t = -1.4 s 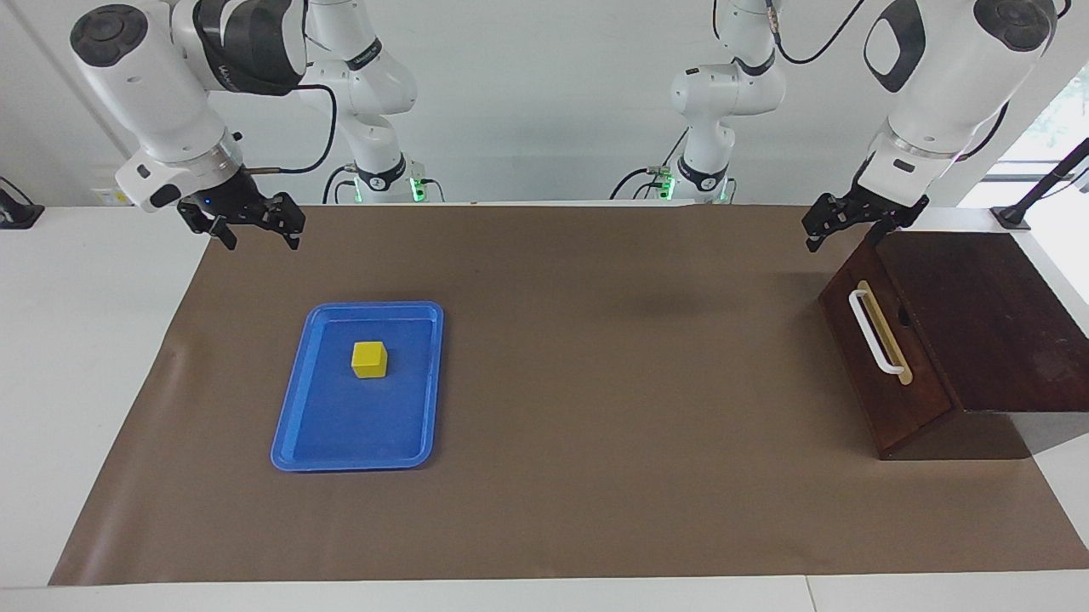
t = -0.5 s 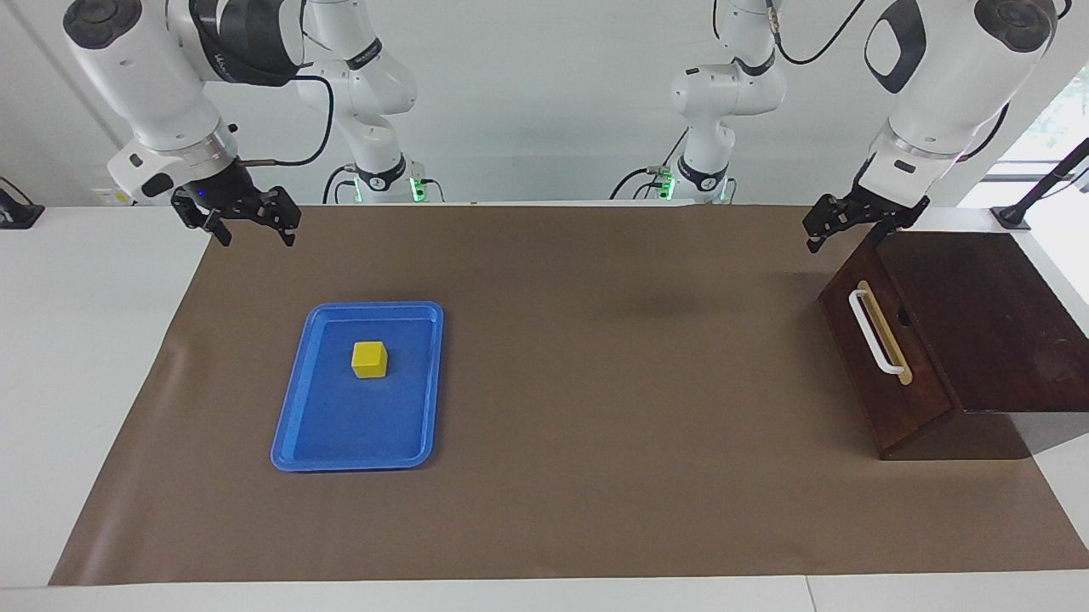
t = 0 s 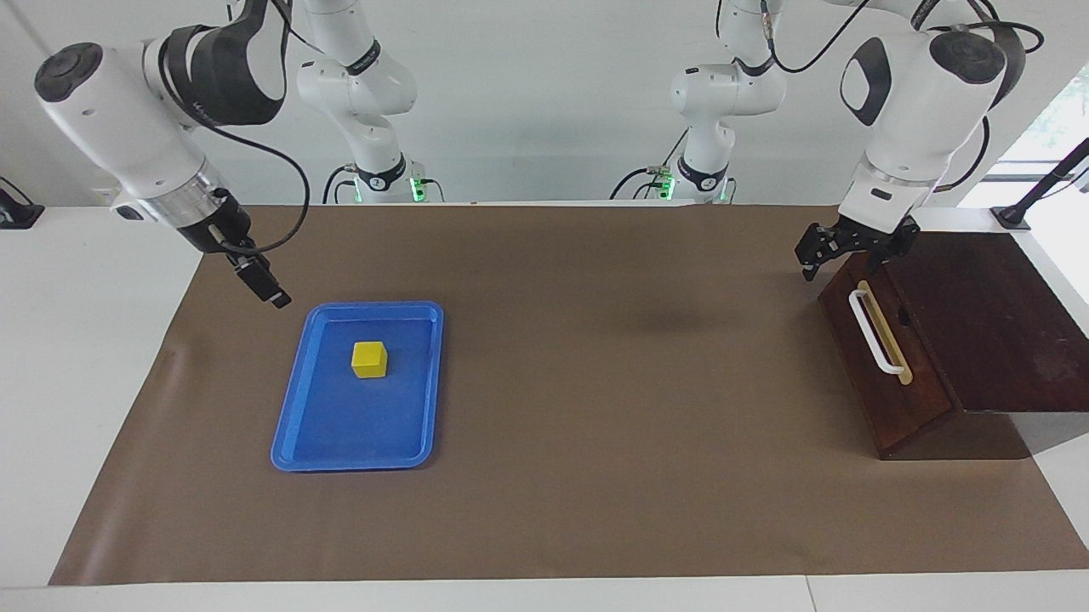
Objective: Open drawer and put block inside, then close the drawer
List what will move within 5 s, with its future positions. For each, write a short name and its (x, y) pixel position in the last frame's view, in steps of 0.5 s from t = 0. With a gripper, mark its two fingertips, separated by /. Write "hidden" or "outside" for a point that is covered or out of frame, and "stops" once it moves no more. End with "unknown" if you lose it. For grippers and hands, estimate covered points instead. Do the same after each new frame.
yellow block: (369, 359) (369, 359) (369, 359) (369, 359) (369, 359) (369, 359) (369, 359) (369, 359) (369, 359) (397, 354) (450, 345)
wooden drawer with white handle: (938, 340) (938, 340) (938, 340) (931, 340) (906, 340) (867, 340) (858, 340) stops
robot's left gripper: (811, 278)/(868, 272) (814, 324)/(873, 319) (837, 349)/(895, 346) (825, 351)/(881, 349) (781, 356)/(836, 354) (741, 354)/(794, 352) (735, 351)/(788, 349) (739, 334)/(795, 329) (801, 312)/(847, 289) (796, 308)/(823, 276) (797, 310)/(810, 272)
robot's right gripper: (266, 270)/(284, 305) (298, 307)/(282, 354) (334, 315)/(327, 359) (338, 329)/(331, 372) (348, 338)/(341, 380) (357, 344)/(348, 385) (364, 345)/(354, 385) (367, 349)/(360, 384) (369, 356)/(365, 378) (374, 352)/(371, 375) (462, 338)/(462, 364)

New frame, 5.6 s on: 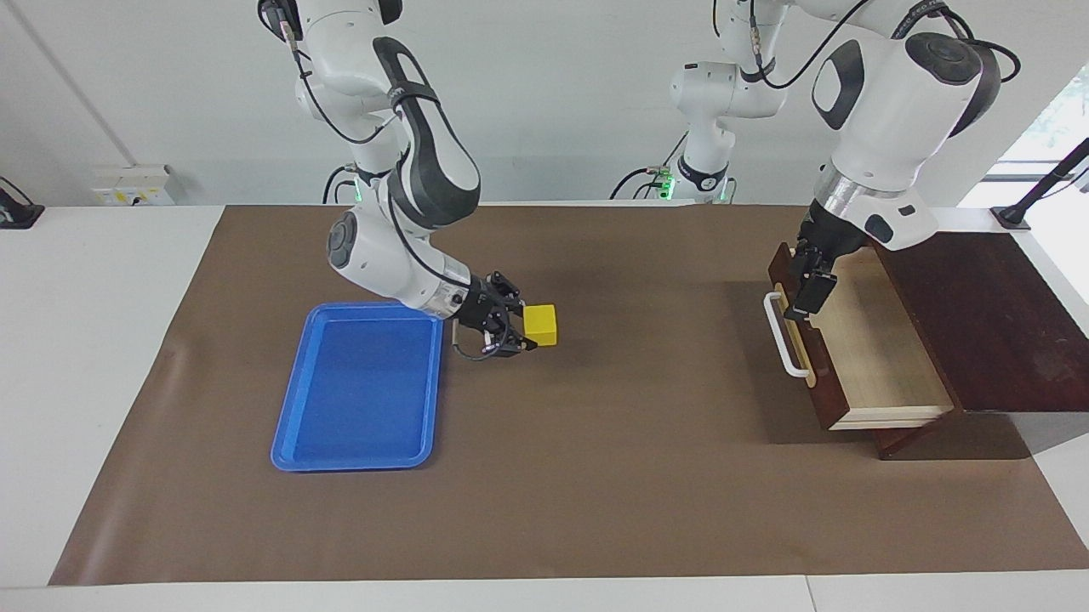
yellow block: (539, 325) (610, 306) (614, 306) (613, 308) (613, 308) (613, 308) (614, 309) (675, 294) (793, 283) (843, 301) (846, 322)
robot's left gripper: (749, 341)/(743, 295) (659, 347)/(653, 301) (640, 334)/(635, 289) (619, 326)/(615, 283) (618, 326)/(614, 296) (618, 325)/(615, 300) (620, 326)/(617, 302) (664, 314)/(659, 289) (808, 296)/(800, 270) (871, 317)/(863, 291) (858, 336)/(849, 312)
robot's right gripper: (569, 310)/(571, 336) (607, 299)/(610, 324) (604, 302)/(606, 327) (602, 304)/(604, 329) (602, 305)/(604, 330) (602, 305)/(604, 330) (598, 306)/(599, 334) (572, 305)/(570, 349) (451, 300)/(462, 341) (293, 268)/(334, 286) (222, 237)/(280, 240)

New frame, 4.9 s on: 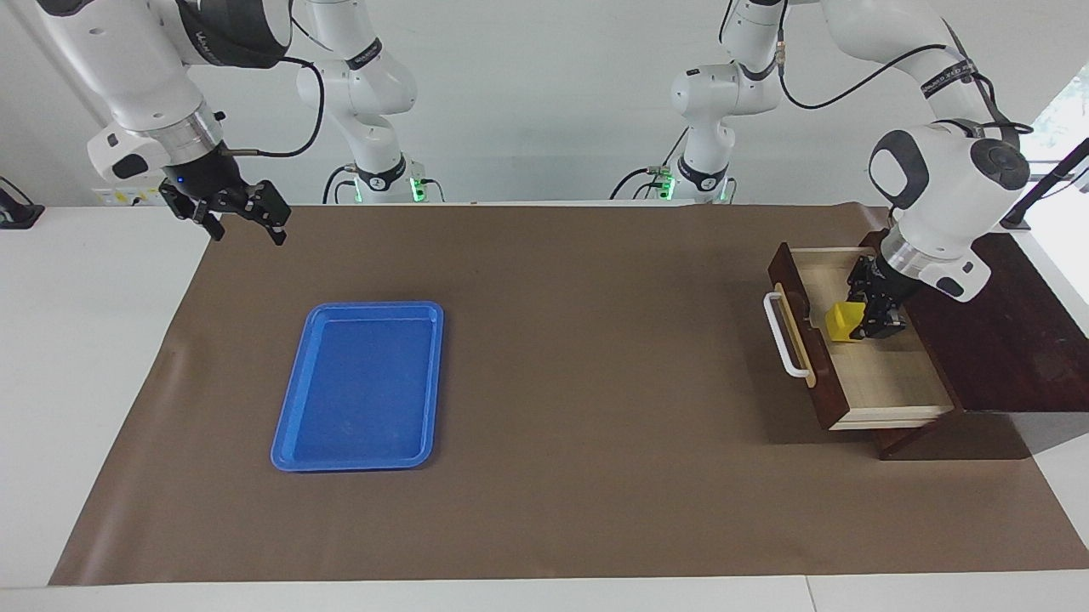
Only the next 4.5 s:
yellow block: (846, 321) (846, 324) (852, 323) (851, 324) (865, 321) (895, 323) hidden hidden hidden hidden
wooden drawer with white handle: (856, 340) (856, 340) (856, 340) (857, 340) (870, 337) (902, 338) (938, 340) stops
robot's left gripper: (857, 335)/(849, 311) (864, 345)/(848, 307) (823, 340)/(809, 295) (784, 352)/(774, 308) (829, 351)/(815, 307) (904, 349)/(883, 306) (906, 348)/(886, 306) (868, 283)/(879, 243) (822, 252)/(861, 229) (808, 239)/(859, 230)
robot's right gripper: (222, 236)/(280, 241) (242, 240)/(299, 241) stops

